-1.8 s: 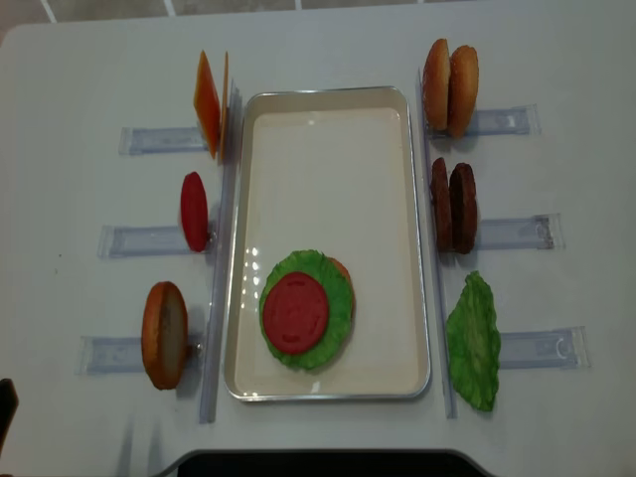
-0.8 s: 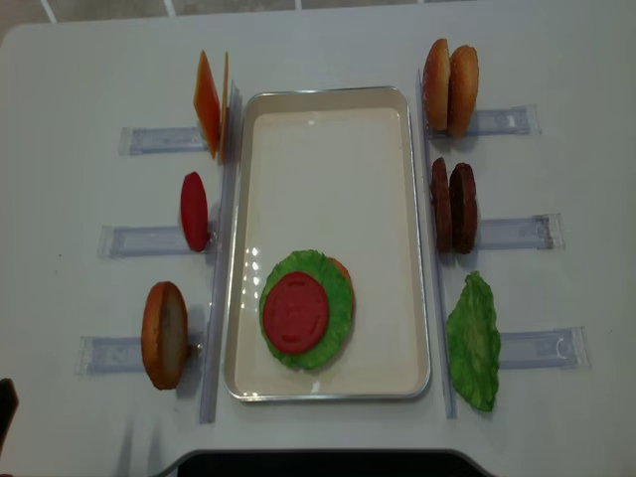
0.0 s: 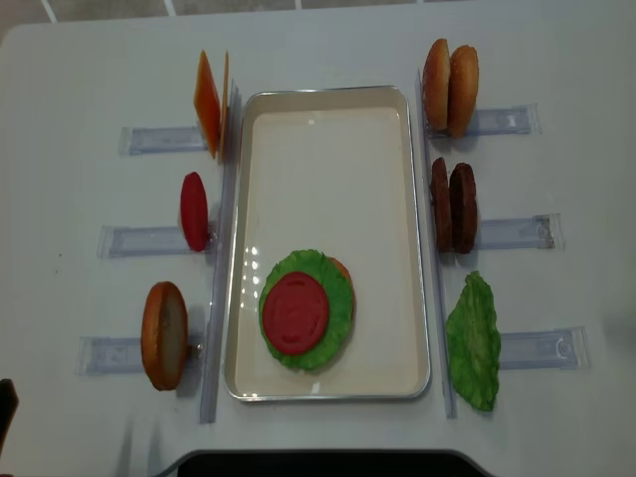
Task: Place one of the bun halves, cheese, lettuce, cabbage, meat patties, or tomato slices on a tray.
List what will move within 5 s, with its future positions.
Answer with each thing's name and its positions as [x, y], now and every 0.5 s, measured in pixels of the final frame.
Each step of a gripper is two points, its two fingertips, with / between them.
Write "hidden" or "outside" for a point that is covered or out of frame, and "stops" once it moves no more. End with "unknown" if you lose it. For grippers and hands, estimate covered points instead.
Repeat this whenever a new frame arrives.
right gripper: outside outside outside [486, 195]/[531, 195] [452, 196]/[498, 194] [423, 199]/[469, 195] [416, 206]/[462, 201] [410, 213]/[456, 207] [415, 218]/[452, 213] [433, 211]/[446, 210] [438, 205]/[451, 204]

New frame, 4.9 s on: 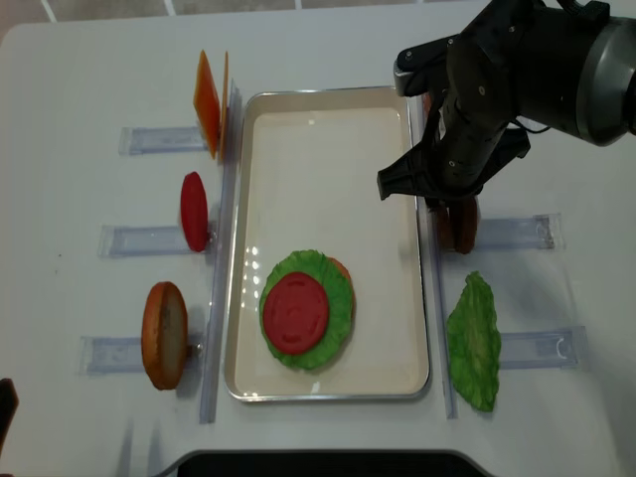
brown meat patty: [443, 204] [454, 182] [462, 183] [432, 236] [381, 309] [360, 300] [320, 324] [321, 326] [309, 317] [297, 308] [285, 309]
right gripper: [436, 211]/[449, 210] [449, 175]/[462, 174] [463, 180]/[477, 180] [437, 240]/[450, 244] [388, 318]/[398, 325] [371, 302]/[380, 310] [333, 322]/[341, 330] [334, 323]/[342, 330] [322, 312]/[329, 320] [309, 302]/[316, 309] [297, 301]/[304, 308]

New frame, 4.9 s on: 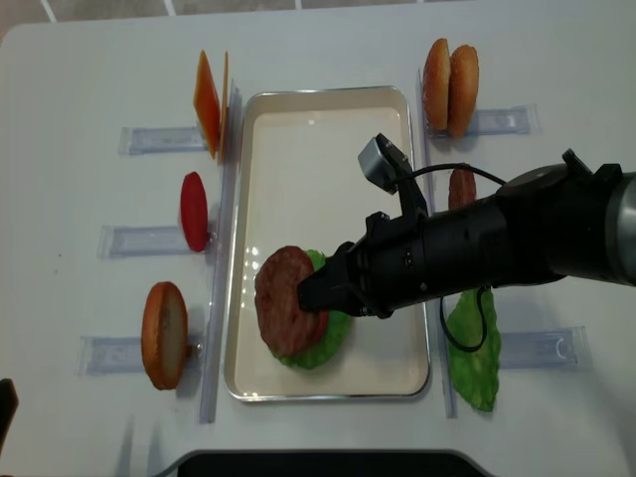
brown meat patty: [288, 301] [287, 303] [289, 294] [288, 294] [289, 304] [289, 303] [292, 298] [293, 298] [294, 297] [299, 292] [303, 287]
right gripper: [299, 294]/[306, 301] [299, 294]/[306, 301] [302, 285]/[308, 292] [300, 285]/[306, 292] [300, 294]/[306, 301] [301, 293]/[307, 300] [304, 288]/[310, 295] [305, 288]/[311, 295] [305, 285]/[313, 294] [307, 276]/[321, 289] [310, 267]/[329, 283]

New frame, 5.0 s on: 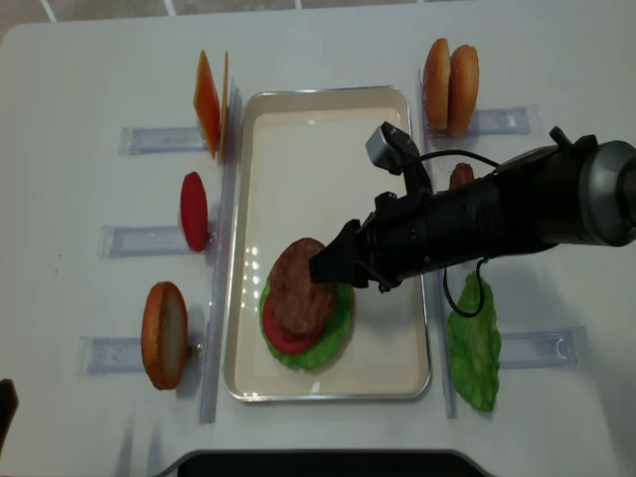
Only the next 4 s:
right gripper: [310, 267]/[329, 283] [334, 254]/[367, 275] [406, 210]/[430, 237] outside outside outside outside outside outside

